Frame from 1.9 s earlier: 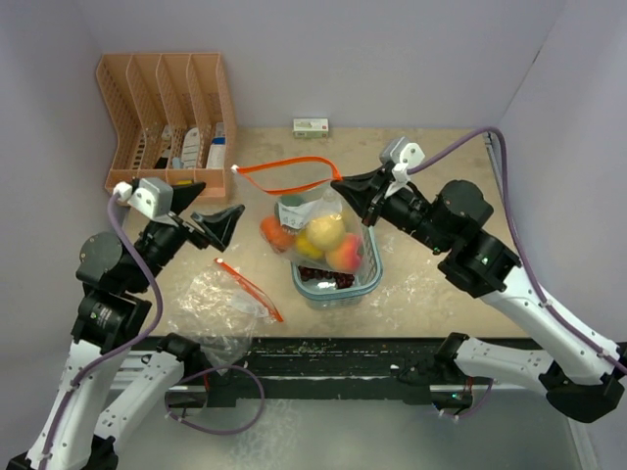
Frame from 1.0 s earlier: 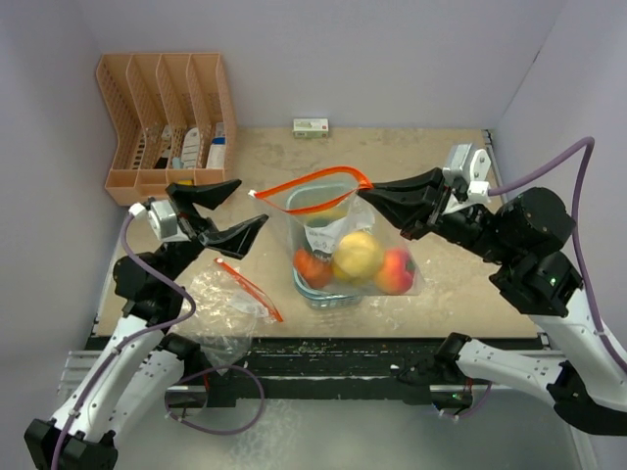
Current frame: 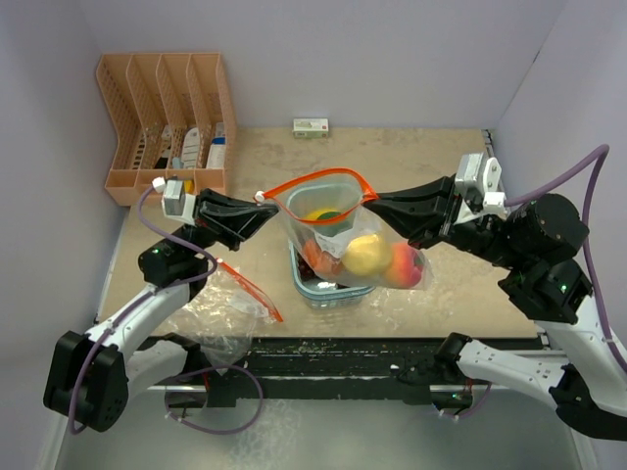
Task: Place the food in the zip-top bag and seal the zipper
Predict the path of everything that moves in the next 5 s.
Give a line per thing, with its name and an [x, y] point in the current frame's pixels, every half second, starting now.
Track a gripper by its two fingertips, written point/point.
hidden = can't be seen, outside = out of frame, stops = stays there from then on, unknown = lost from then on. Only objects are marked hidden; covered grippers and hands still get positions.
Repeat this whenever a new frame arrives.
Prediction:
zip-top bag of round fruit: [345, 233] [314, 234] [281, 237] [262, 243] [238, 249] [246, 260] [257, 271] [259, 267] [260, 267] [257, 269] [251, 271]
robot's left gripper: [275, 207]/[275, 207] [278, 212]/[278, 212] [264, 216]/[264, 216] [255, 221]/[255, 221] [230, 204]/[230, 204] [248, 235]/[248, 235] [248, 241]/[248, 241] stops
robot's right gripper: [363, 196]/[363, 195] [366, 192]/[375, 179] [373, 212]/[394, 181] [298, 200]/[300, 166] [278, 205]/[273, 176] [284, 218]/[276, 190] [251, 229]/[242, 210] [258, 237]/[241, 211] [245, 235]/[231, 213] [244, 237]/[233, 221] [240, 232]/[239, 230]

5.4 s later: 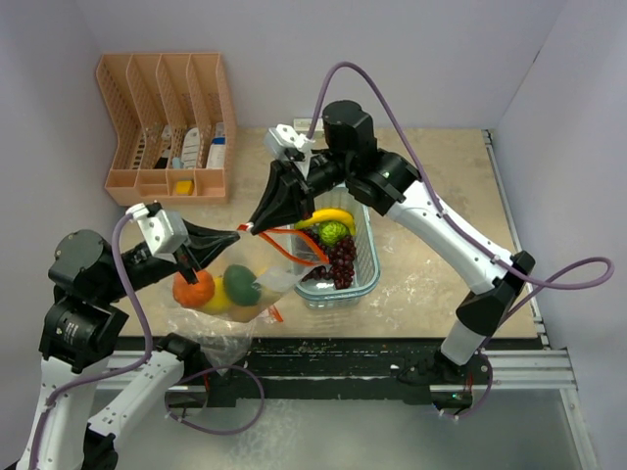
zip-top bag of round fruit: [245, 273] [231, 264] [215, 248] [210, 223] [205, 229] [184, 245] [162, 258] [154, 269] stops
clear zip-top bag with orange zipper: [219, 311] [219, 311] [219, 311] [219, 311] [219, 311] [221, 311] [221, 311] [221, 313] [230, 295] [258, 243] [272, 220]
robot's left gripper: [239, 232]/[239, 232] [233, 225]/[233, 225] [201, 197]/[201, 197] [175, 172]/[175, 172] [174, 158]/[176, 158] [131, 175]/[178, 166] [118, 192]/[165, 183] [121, 199]/[168, 191] [132, 198]/[177, 194] [192, 200]/[220, 205] [245, 209]/[263, 209]
robot's right gripper: [251, 227]/[250, 225] [256, 231]/[255, 229] [273, 222]/[273, 220] [294, 218]/[294, 216] [302, 215]/[319, 185] [257, 260]/[273, 230] [233, 287]/[252, 263] [250, 301]/[265, 286] [258, 285]/[259, 285] [286, 227]/[287, 227] [299, 214]/[300, 214]

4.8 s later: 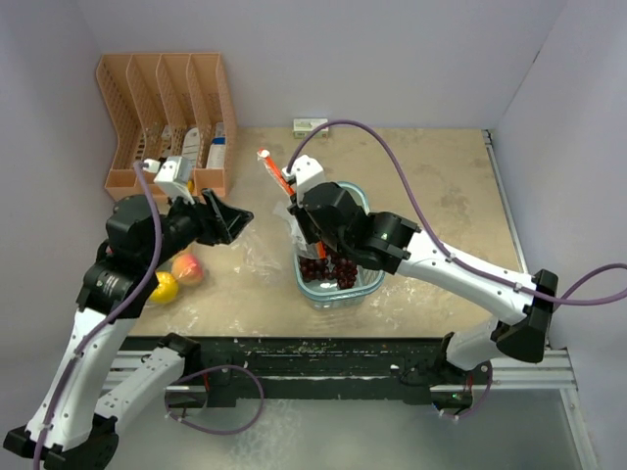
clear zip-top bag with orange zipper: [274, 219] [267, 221] [269, 220] [270, 220] [273, 218] [267, 222] [263, 223] [265, 223] [273, 216] [239, 222] [217, 222]
robot's left gripper: [232, 210]/[252, 213] [262, 203]/[277, 199] [272, 194]/[282, 190] [276, 199]/[285, 196] [286, 197]/[286, 197] [282, 205]/[282, 205] [278, 204]/[278, 204] [277, 205]/[277, 205] [234, 214]/[234, 214] [216, 214]/[216, 214] [206, 206]/[206, 206]
robot's right gripper: [300, 215]/[301, 215] [296, 216]/[297, 215] [290, 223]/[290, 223] [288, 222]/[288, 222] [281, 224]/[281, 224] [291, 226]/[319, 205] [290, 221]/[315, 206] [282, 226]/[294, 218] [322, 205]/[323, 205] [291, 227]/[325, 208] [309, 218]/[342, 197]

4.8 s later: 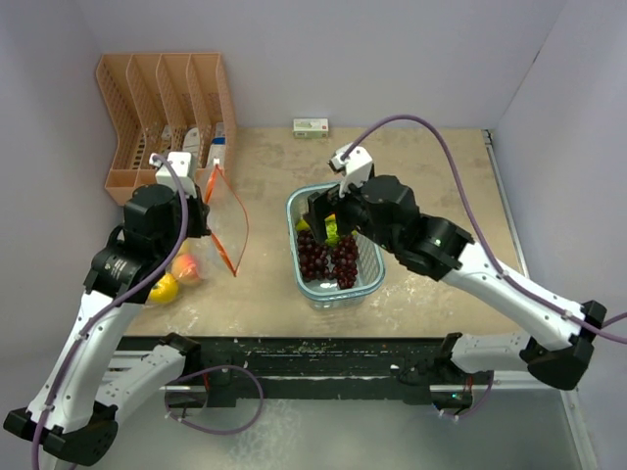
clear zip-top bag with orange zipper: [219, 221] [212, 222] [208, 224] [207, 224] [207, 224] [215, 217] [224, 210] [224, 210] [216, 214] [213, 228] [220, 227]
light blue plastic basket: [335, 245] [335, 245] [338, 244] [313, 238] [308, 227] stops
yellow banana: [327, 217] [327, 217] [328, 217] [328, 215] [333, 191] [290, 199] [246, 208] [242, 198] [249, 193] [257, 210] [265, 214]
dark red grape bunch: [315, 256] [315, 256] [315, 253] [300, 243] [299, 230] [299, 230] [299, 230] [299, 230] [299, 230] hidden [299, 230]
dark red grape bunch: [345, 261] [345, 261] [347, 260] [327, 259] [314, 250] [313, 250] [313, 250] [313, 250] [313, 250] hidden [313, 250]
robot's left gripper: [207, 206]/[207, 206] [204, 207]/[204, 207] [201, 207]/[201, 207] [201, 207]/[201, 207] [203, 206]/[203, 206] [218, 199]/[218, 199] [224, 195]/[224, 195] [235, 196]/[235, 196] [228, 195]/[228, 195] stops
robot's right gripper: [305, 214]/[340, 193] [323, 228]/[349, 204] [326, 218]/[345, 196] [335, 213]/[338, 209] [340, 193]/[344, 190] [302, 189]/[307, 185] [247, 213]/[249, 209] [241, 203]/[244, 200] [261, 195]/[267, 194] [260, 221]/[268, 220] [275, 223]/[283, 222]

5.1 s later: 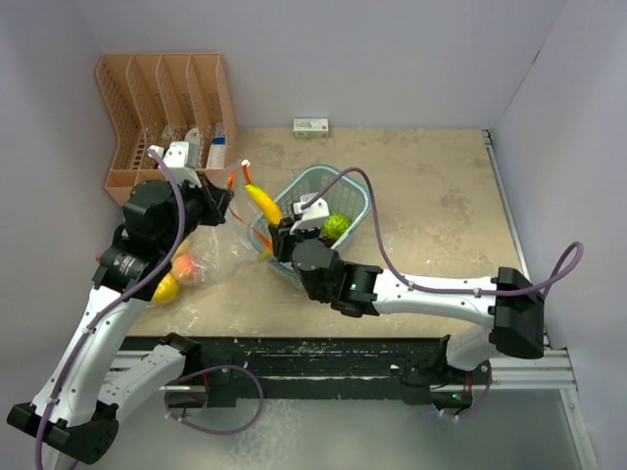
clear zip-top bag with orange zipper: [221, 226] [216, 218] [230, 213] [219, 211] [215, 217] [215, 220] [215, 222] [224, 225] [228, 224] [238, 220] [239, 246]
yellow banana: [266, 214] [245, 221] [241, 227] [227, 227] [222, 231] [222, 234] [222, 236] [229, 239] [228, 239] [235, 232] [229, 254]
dark red grape bunch: [299, 230] [299, 230] [299, 230] [299, 230] [298, 232] [295, 237] [296, 233] [293, 228] [279, 208] [258, 218] [263, 208]
dark red grape bunch: [313, 250] [313, 250] hidden [313, 250] [312, 251] [308, 254] [300, 244] [298, 240] stops
robot's left gripper: [231, 191]/[231, 191] [234, 189]/[234, 189] [230, 190]/[230, 190] [208, 191]/[208, 191] [203, 197]/[203, 197] [201, 199]/[201, 199] [203, 201]/[203, 201] [219, 204]/[219, 204] [234, 202]/[234, 202] [234, 198]/[234, 198] [246, 200]/[246, 200]
robot's right gripper: [272, 225]/[281, 223] [239, 220]/[258, 213] [252, 218]/[281, 206] [304, 208]/[343, 201] [279, 254]/[310, 237] [294, 262]/[305, 256] [302, 214]/[303, 214] [302, 202]/[303, 202] [274, 178]/[274, 178] [246, 183]/[247, 182] [251, 179]/[251, 179]

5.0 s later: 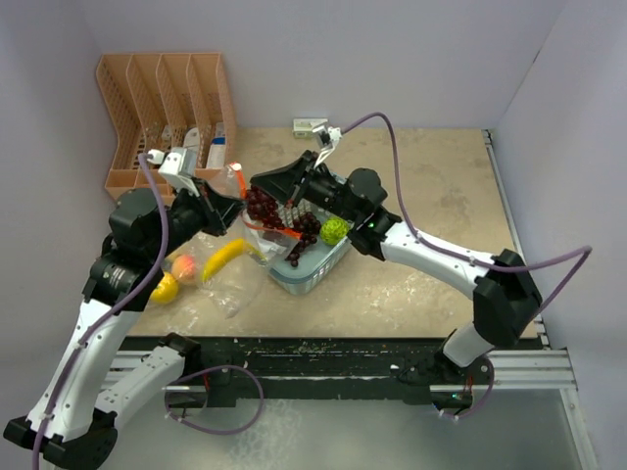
clear zip-top bag with orange zipper: [239, 246] [254, 223] [260, 211] [245, 233] [236, 230] [239, 211] [245, 213] [241, 221] stops
yellow banana: [229, 255] hidden [255, 212] [232, 243] [226, 239] [240, 228] [232, 235] [231, 244] stops
dark red grape bunch: [263, 208] [260, 223] [259, 230] [280, 212] [282, 222] [278, 233] [272, 233] [270, 233] [269, 232] stops
robot's left gripper: [247, 200]/[247, 200] [262, 191]/[262, 191] [254, 193]/[254, 193] [264, 197]/[264, 197] [265, 191]/[265, 191] [272, 190]/[272, 190] [264, 201]/[264, 201] [259, 208]/[259, 208] stops
robot's right gripper: [251, 179]/[252, 178] [253, 199]/[253, 199] [249, 192]/[249, 192] [260, 175]/[260, 175] [254, 195]/[254, 195] [242, 209]/[243, 209] [246, 220]/[264, 216] [263, 217]/[284, 210] [280, 228]/[302, 226] [270, 236]/[284, 234] [274, 225]/[275, 224]

